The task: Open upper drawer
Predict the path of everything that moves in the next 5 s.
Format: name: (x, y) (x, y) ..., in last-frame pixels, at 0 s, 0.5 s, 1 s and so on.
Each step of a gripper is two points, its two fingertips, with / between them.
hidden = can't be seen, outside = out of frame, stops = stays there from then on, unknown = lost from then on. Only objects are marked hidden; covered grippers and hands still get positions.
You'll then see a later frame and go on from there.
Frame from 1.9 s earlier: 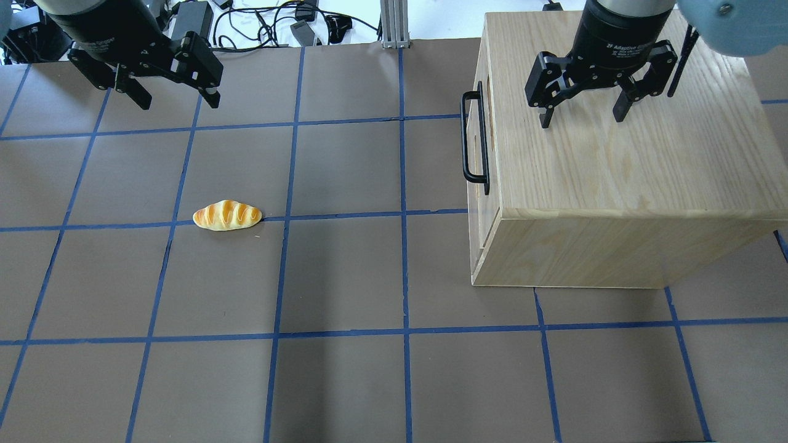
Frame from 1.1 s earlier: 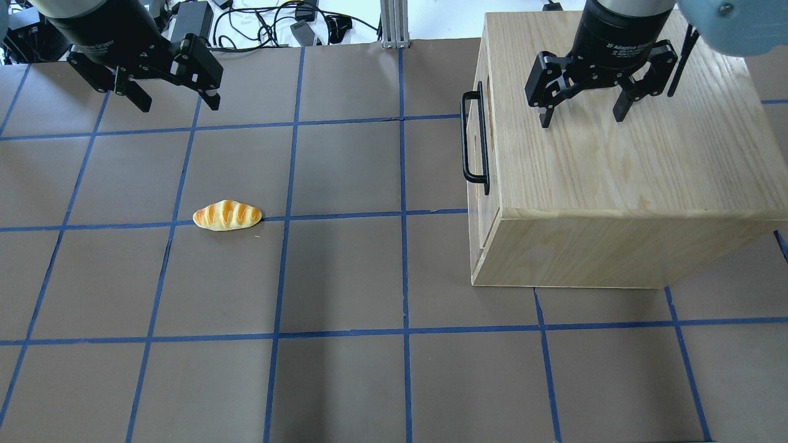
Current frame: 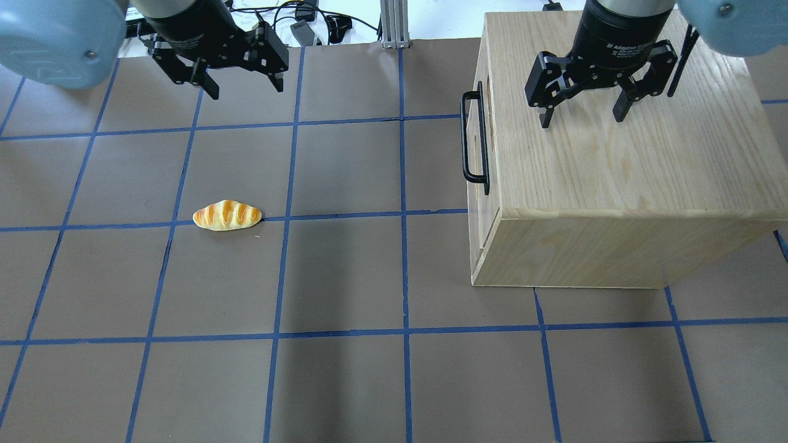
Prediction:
upper wooden drawer with black handle: (581, 139) (581, 139) (581, 139) (581, 139) (581, 139) (581, 139) (581, 139) (581, 139) (581, 139) (572, 139) (561, 139)
robot's left gripper: (219, 94)/(278, 87) (315, 87)/(366, 69) (379, 115)/(428, 96) (400, 124)/(449, 103) (413, 136)/(462, 116) (414, 139)/(462, 119) (417, 143)/(465, 122) (424, 142)/(472, 120) (424, 146)/(472, 125) (419, 148)/(467, 130) (407, 143)/(456, 129)

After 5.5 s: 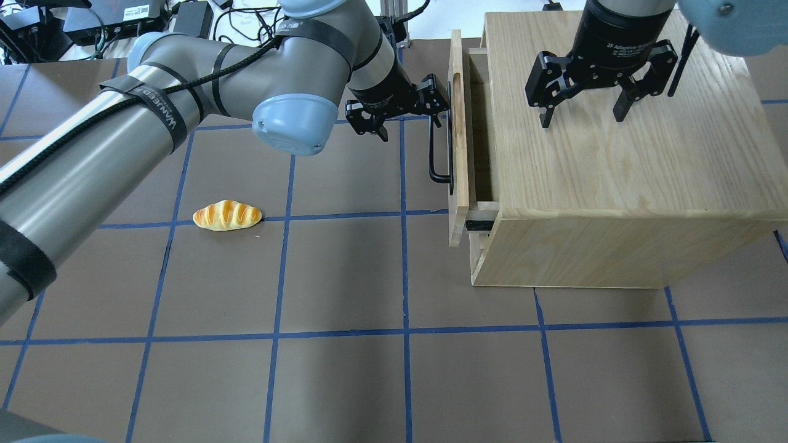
upper wooden drawer with black handle: (550, 139) (529, 139) (504, 139) (480, 139) (463, 139) (453, 139) stops
robot's left gripper: (388, 137)/(436, 124) (369, 131)/(417, 117) (346, 129)/(393, 115) (324, 123)/(370, 108) (302, 123)/(348, 109) (290, 122)/(337, 108) (255, 117)/(306, 100) (150, 117)/(209, 105) (117, 122)/(183, 115) (149, 118)/(216, 114) (153, 119)/(220, 116)

